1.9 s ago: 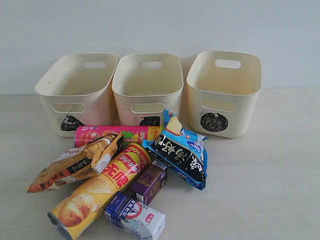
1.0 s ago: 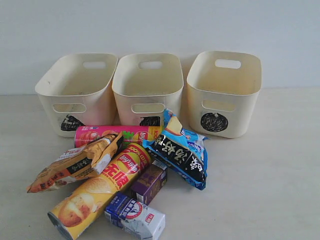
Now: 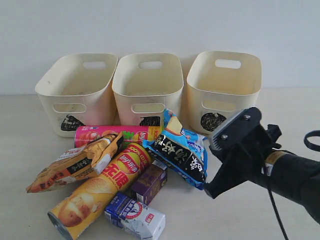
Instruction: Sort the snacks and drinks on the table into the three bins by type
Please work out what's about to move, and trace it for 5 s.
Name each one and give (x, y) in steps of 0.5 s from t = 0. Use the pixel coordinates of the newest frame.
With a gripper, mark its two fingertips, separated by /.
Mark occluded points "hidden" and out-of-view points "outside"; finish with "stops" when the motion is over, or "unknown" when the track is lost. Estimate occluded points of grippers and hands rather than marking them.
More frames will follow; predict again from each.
blue snack bag: (179, 151) (179, 151) (179, 151) (178, 151) (183, 149) (195, 145) (195, 119) (204, 62) (223, 31) (220, 49) (214, 75)
robot's right gripper: (213, 149)/(213, 149) (181, 181)/(198, 152) (169, 186)/(195, 145) (171, 175)/(197, 137) (177, 164)/(195, 140) (193, 159)/(205, 145) (181, 142)/(194, 126) (186, 77)/(203, 62) (213, 39)/(229, 27) (210, 58)/(223, 51) (202, 69)/(220, 62)

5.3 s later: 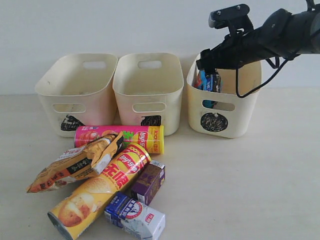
orange snack bag: (78, 164) (78, 164) (78, 164) (78, 164) (78, 164) (78, 164) (78, 164) (78, 164) (76, 168) (76, 165) (75, 153)
blue and white milk carton: (135, 217) (135, 217) (135, 217) (135, 217) (135, 217) (135, 217) (135, 217) (135, 217) (139, 219) (142, 220) (142, 220)
robot's right gripper: (199, 65)/(226, 57) (198, 58)/(225, 50) (205, 68)/(205, 68) (174, 106)/(174, 106) (105, 150)/(105, 150) (50, 191)/(53, 141) (58, 192)/(61, 149) (67, 185)/(67, 144) (68, 193)/(70, 153) (71, 180)/(71, 159) (70, 157)/(70, 142)

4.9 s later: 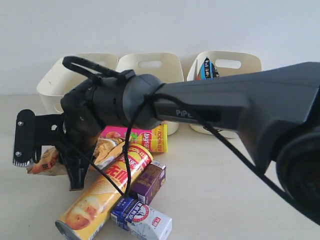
orange snack bag: (77, 157) (69, 140) (85, 103) (153, 59) (200, 40) (218, 39) (232, 49) (241, 77) (242, 83) stops
robot's right gripper: (71, 161)/(71, 146) (59, 143)/(59, 127) (55, 105)/(57, 87) (149, 52)/(153, 35) (201, 27)/(212, 17) (217, 27)/(229, 24) (232, 38)/(244, 39) (225, 40)/(256, 44) (237, 37)/(245, 35) (237, 59)/(237, 59) (299, 78)/(299, 78)

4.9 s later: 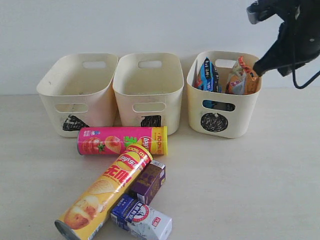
robot's right gripper: (283, 72)/(283, 72) (305, 94)/(305, 94) outside outside outside outside outside outside outside outside outside

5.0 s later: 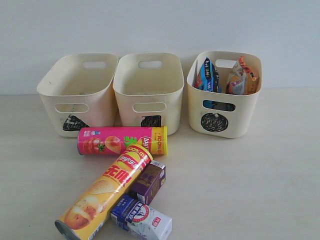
robot's left gripper: outside outside outside outside (41, 162)/(42, 164) (64, 192)/(78, 208) (69, 201)/(97, 227) (71, 191)/(98, 218) (80, 195)/(104, 228) (83, 197)/(106, 230) (87, 199)/(105, 224)

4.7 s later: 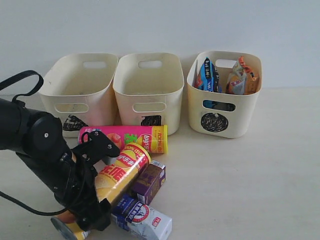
yellow chips can: (102, 193) (101, 191) (95, 178) (82, 136) (68, 65) (68, 39) (76, 56) (80, 79) (83, 98) stops
robot's left gripper: (85, 197)/(106, 227) (86, 199)/(105, 224) (84, 182)/(103, 206) (69, 149)/(91, 174) (43, 68)/(74, 81) (52, 47)/(80, 53) (66, 71)/(90, 76) (65, 75)/(91, 81) (56, 49)/(78, 59) (81, 59)/(82, 60) (97, 88)/(97, 90)

